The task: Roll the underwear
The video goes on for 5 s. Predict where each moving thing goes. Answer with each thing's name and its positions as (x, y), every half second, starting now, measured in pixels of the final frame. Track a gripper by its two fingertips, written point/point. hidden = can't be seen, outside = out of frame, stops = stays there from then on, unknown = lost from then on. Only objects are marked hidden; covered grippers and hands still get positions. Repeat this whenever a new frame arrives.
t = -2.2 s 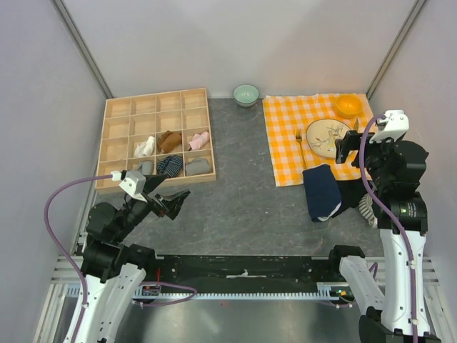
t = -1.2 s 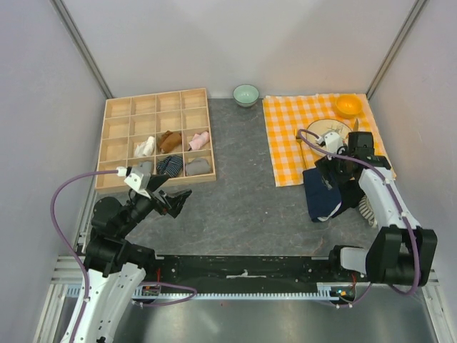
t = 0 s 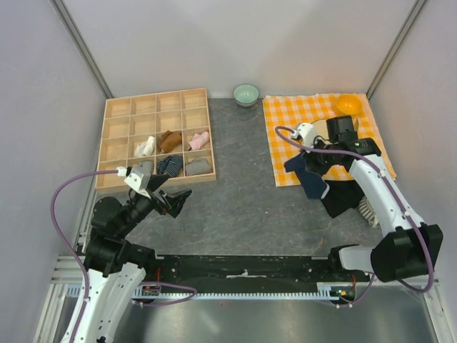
navy underwear with white trim: (308, 177) (275, 189) (272, 200) (265, 207) (255, 214) (252, 217) (253, 218) (244, 219) (235, 214) (247, 203) (248, 203)
robot's right gripper: (307, 169)/(307, 169) (269, 174)/(269, 174) (286, 199)/(286, 199) (273, 197)/(273, 197) (261, 195)/(261, 191) (261, 219)/(259, 209) (247, 226)/(245, 218) (243, 220)/(243, 220) (227, 180)/(227, 180) (284, 191)/(288, 186) (250, 212)/(249, 199)

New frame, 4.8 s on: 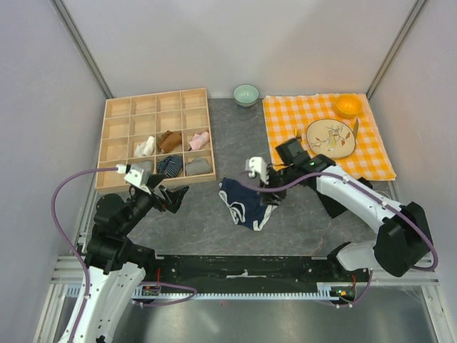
navy underwear with white trim: (247, 203) (248, 204) (248, 188) (250, 189) (251, 185) (251, 196) (259, 214) (260, 215) (260, 215) (258, 216) (253, 220)
robot's left gripper: (166, 174)/(187, 184) (166, 175)/(187, 185) (166, 175)/(187, 185) (166, 175)/(187, 185) (167, 175)/(187, 185) (167, 175)/(187, 185) (186, 180)/(201, 189) (217, 203)/(228, 207) (224, 202)/(236, 205) (232, 205)/(232, 205) (218, 222)/(218, 222)
robot's right gripper: (261, 203)/(261, 190) (248, 213)/(248, 208) (261, 147)/(262, 145) (249, 186)/(250, 175) (260, 227)/(258, 218) (261, 234)/(261, 234) (289, 226)/(287, 218) (280, 200)/(282, 192) (277, 206)/(278, 199) (279, 199)/(279, 199) (270, 186)/(270, 186)

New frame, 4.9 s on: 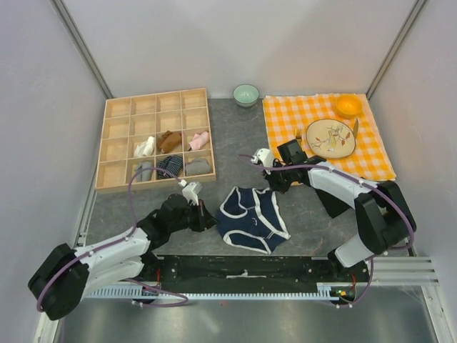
navy underwear with white trim: (252, 221) (257, 210) (257, 210) (257, 210) (257, 210) (252, 206) (251, 205) (251, 203) (254, 194) (250, 215) (253, 213)
robot's left gripper: (219, 221)/(219, 221) (214, 215)/(222, 216) (246, 188)/(252, 197) (258, 186)/(260, 194) (253, 185)/(253, 185) (243, 174)/(243, 174) (239, 174)/(239, 174) (238, 173)/(238, 173) (229, 176)/(229, 176) (215, 203)/(215, 203) (221, 199)/(221, 199)
robot's right gripper: (272, 188)/(272, 188) (268, 182)/(273, 172) (285, 182)/(291, 174) (286, 187)/(291, 179) (288, 193)/(291, 185) (283, 208)/(286, 197) (283, 207)/(289, 195) (287, 212)/(287, 212) (289, 189)/(289, 189) (290, 214)/(290, 214) (286, 200)/(286, 200)

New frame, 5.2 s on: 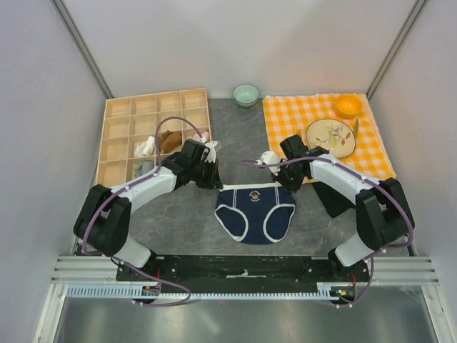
robot's left gripper: (222, 187)/(222, 187) (207, 159)/(220, 164) (184, 169)/(201, 179) (180, 168)/(197, 178) (177, 168)/(194, 177) (165, 164)/(185, 171) (162, 164)/(182, 170) (164, 164)/(183, 171) (165, 164)/(184, 171) stops
robot's right gripper: (287, 189)/(287, 189) (288, 181)/(293, 172) (286, 231)/(277, 218) (276, 242)/(273, 238) (270, 241)/(261, 232) (244, 199)/(235, 188) (229, 198)/(220, 190) (227, 197)/(226, 195) (242, 189)/(242, 189) (245, 174)/(245, 174) (260, 189)/(260, 189)

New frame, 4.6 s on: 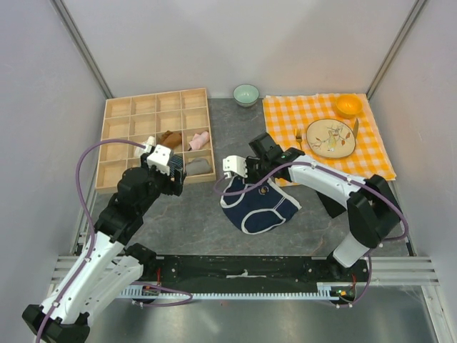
navy underwear with white trim: (259, 204) (263, 211) stops
robot's left gripper: (166, 165)/(185, 172) (168, 165)/(186, 173) (169, 166)/(187, 173) (171, 167)/(190, 175) (173, 167)/(191, 176) (176, 169)/(193, 177) (180, 170)/(196, 180) (219, 189)/(226, 195) (249, 216)/(254, 219) (248, 215)/(254, 217) (237, 197)/(246, 201)
robot's right gripper: (249, 177)/(249, 177) (264, 193)/(264, 193) (271, 194)/(271, 194) (278, 202)/(278, 202) (287, 211)/(285, 204) (284, 209)/(283, 205) (292, 218)/(291, 215) (284, 202)/(284, 196) (287, 212)/(287, 209) (287, 230)/(285, 227) (286, 220)/(281, 208)

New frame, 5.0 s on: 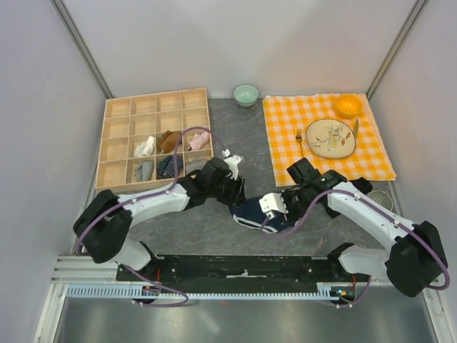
robot's left gripper: (237, 198)/(246, 201) (217, 187)/(228, 196) (236, 216)/(240, 232) (239, 213)/(245, 226) (267, 207)/(268, 208) (264, 217)/(266, 218) (250, 206)/(256, 216) (258, 217)/(260, 234) (267, 213)/(271, 229) (267, 218)/(267, 218) (270, 236)/(270, 236)
robot's right gripper: (285, 220)/(281, 208) (296, 234)/(289, 222) (293, 230)/(292, 227) (291, 229)/(291, 229) (292, 226)/(292, 226) (289, 215)/(289, 215) (284, 206)/(284, 206) (282, 205)/(282, 205) (281, 207)/(281, 207) (282, 210)/(282, 210) (290, 226)/(290, 226)

